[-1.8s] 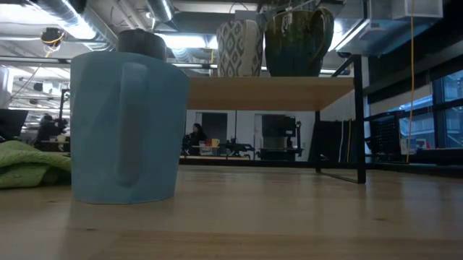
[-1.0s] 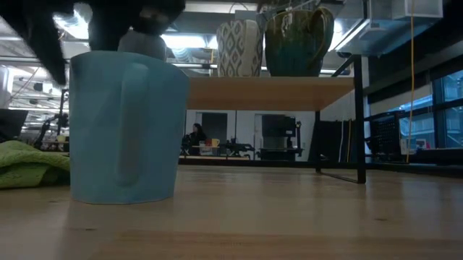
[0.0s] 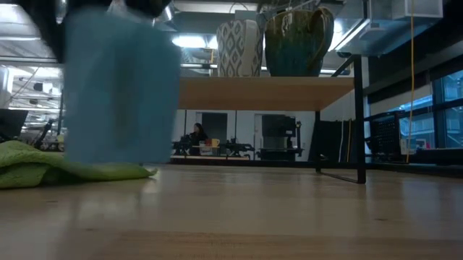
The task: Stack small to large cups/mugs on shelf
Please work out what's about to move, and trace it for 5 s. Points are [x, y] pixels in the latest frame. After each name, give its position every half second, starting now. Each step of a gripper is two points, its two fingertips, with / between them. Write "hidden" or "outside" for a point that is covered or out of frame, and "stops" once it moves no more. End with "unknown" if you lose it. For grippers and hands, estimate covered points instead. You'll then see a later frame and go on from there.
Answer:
light blue mug: [120, 90] [134, 65] [148, 41] [161, 17] [180, 20] [187, 32] [194, 40] [194, 46] [193, 48] [192, 51] [190, 52]
robot's left gripper: [72, 66]/[68, 65] [87, 4]/[83, 3] [135, 4]/[132, 3] outside outside [171, 14]/[169, 13] [171, 33]/[169, 32] [177, 34]/[176, 34] [177, 36]/[176, 36] [172, 44]/[170, 44] [176, 46]/[173, 45]

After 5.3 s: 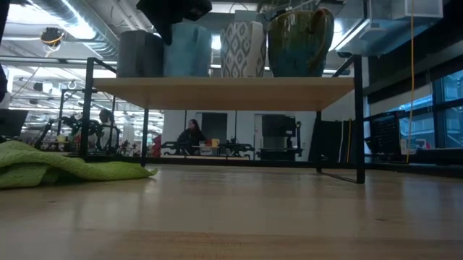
light blue mug: [187, 53] [190, 49] [196, 48] [191, 49] [190, 49] [190, 52] stops
robot's left gripper: [173, 45]/[170, 44] [175, 40]/[171, 39] [180, 39]/[178, 38] [174, 39]/[171, 39] [175, 39]/[170, 39] [177, 40]/[170, 38] [177, 41]/[171, 40] [179, 43]/[173, 43] [174, 42]/[167, 41] [177, 35]/[170, 34] [170, 2]/outside

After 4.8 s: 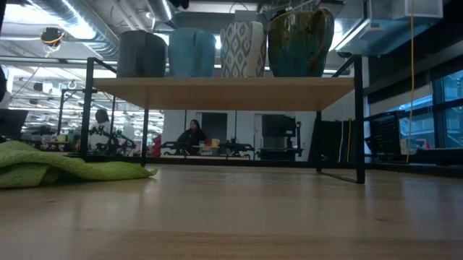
robot's left gripper: [184, 7]/[177, 6] outside outside outside outside outside outside outside outside outside [69, 17]/[55, 6]

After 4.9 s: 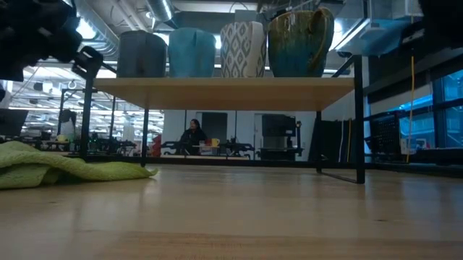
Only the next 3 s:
robot's left gripper: [78, 19]/[65, 8] [61, 39]/[46, 30] [73, 54]/[59, 46] [77, 55]/[63, 47] stops
robot's right gripper: outside [436, 20]/[424, 27] [455, 16]/[440, 23] stops

